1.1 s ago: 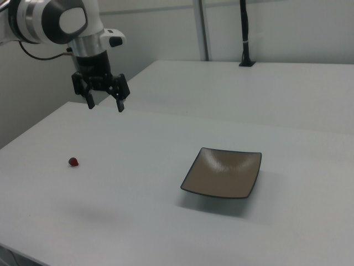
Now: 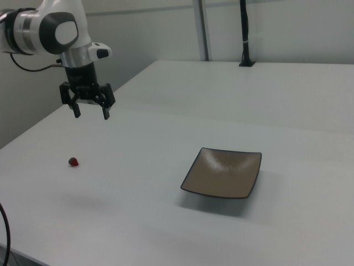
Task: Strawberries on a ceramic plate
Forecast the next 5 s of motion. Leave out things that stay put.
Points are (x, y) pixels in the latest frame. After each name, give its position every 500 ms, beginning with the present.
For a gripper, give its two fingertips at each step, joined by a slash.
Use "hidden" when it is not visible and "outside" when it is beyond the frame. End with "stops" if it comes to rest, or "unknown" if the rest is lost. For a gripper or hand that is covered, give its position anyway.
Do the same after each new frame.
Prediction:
red strawberry: (74, 162) (74, 162) (74, 162) (74, 162) (74, 162) (74, 162) (74, 162) (74, 162) (80, 149) (89, 131) (107, 118)
gripper: (107, 118)/(80, 117) (96, 123)/(72, 121) (95, 131)/(73, 129) (85, 141)/(65, 141) (83, 152)/(63, 152) (81, 161)/(61, 162) (82, 164)/(66, 165) (79, 163)/(70, 164) (80, 159)/(72, 160) (89, 138)/(81, 138) (109, 115)/(100, 114)

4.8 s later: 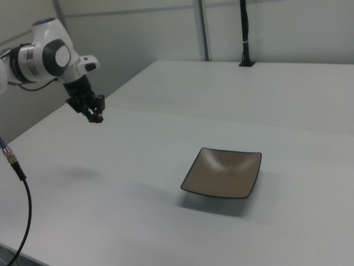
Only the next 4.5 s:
red strawberry: (95, 119) (128, 118) (160, 118) (197, 134) (205, 147) (213, 159) (221, 172) (220, 174) (220, 177) (220, 179)
gripper: (101, 121)/(93, 121) (131, 110)/(121, 110) (167, 122)/(156, 123) (203, 137)/(192, 138) (218, 151)/(207, 152) (223, 168)/(213, 169) (228, 167)/(207, 168) (209, 141)/(181, 143) (159, 115)/(129, 113) (138, 110)/(112, 106)

